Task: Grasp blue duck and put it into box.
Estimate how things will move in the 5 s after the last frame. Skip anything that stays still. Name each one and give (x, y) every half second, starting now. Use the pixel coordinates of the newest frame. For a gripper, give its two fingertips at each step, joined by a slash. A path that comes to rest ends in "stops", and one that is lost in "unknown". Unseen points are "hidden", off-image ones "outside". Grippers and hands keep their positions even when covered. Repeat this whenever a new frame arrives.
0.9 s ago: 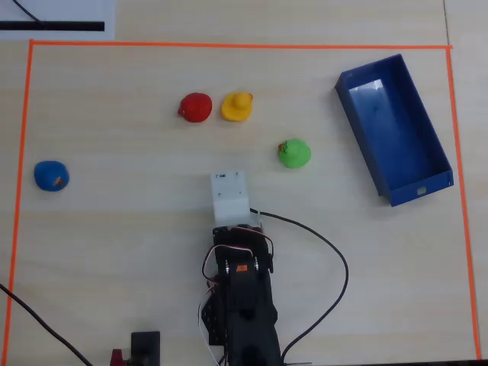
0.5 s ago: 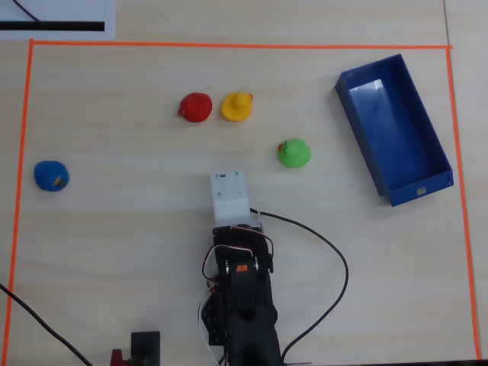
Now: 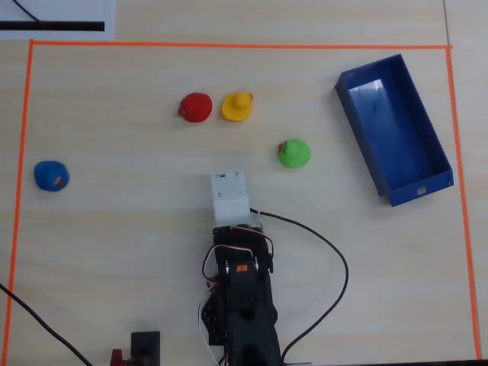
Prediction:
blue rubber duck: (51, 175) (51, 175) (51, 175) (51, 175) (51, 175) (49, 173) (44, 170) (39, 168) (42, 162) hidden hidden
black robot gripper: (236, 229)/(242, 228) (236, 229)/(242, 228) (236, 229)/(242, 228) (184, 221)/(196, 214) (93, 203)/(111, 185) (55, 182)/(76, 160) (47, 176)/(67, 154) (33, 178)/(50, 157) (35, 172)/(51, 153) (82, 122)/(101, 110) (284, 101)/(303, 106)

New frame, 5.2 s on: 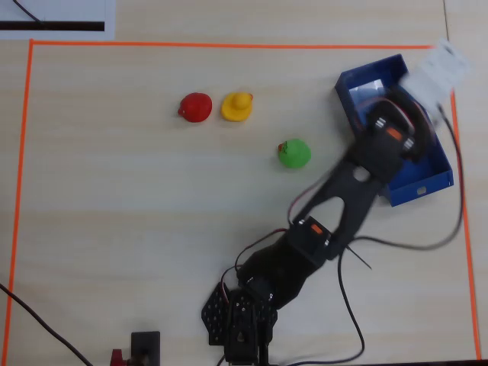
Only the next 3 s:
black robot gripper: (398, 108)/(416, 122) (414, 153)/(429, 170) (399, 149)/(419, 169) (369, 157)/(390, 175) (277, 207)/(287, 212) (237, 227)/(243, 227) (237, 227)/(243, 227)

